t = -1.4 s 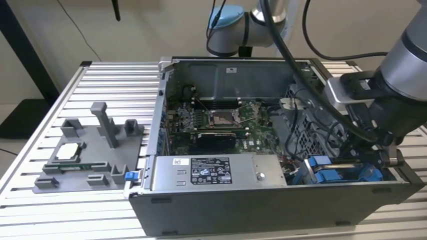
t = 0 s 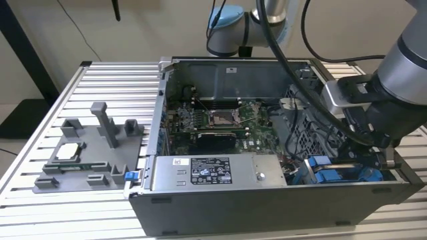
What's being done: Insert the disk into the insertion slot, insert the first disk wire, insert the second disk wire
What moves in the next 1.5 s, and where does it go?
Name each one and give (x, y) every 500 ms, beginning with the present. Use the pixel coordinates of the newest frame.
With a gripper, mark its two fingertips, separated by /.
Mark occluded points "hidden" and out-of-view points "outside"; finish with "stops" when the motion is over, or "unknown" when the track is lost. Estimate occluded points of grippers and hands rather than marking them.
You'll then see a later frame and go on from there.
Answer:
gripper: (345, 155)/(345, 155) (342, 151)/(347, 162) (341, 128)/(360, 173) (346, 120)/(367, 165)

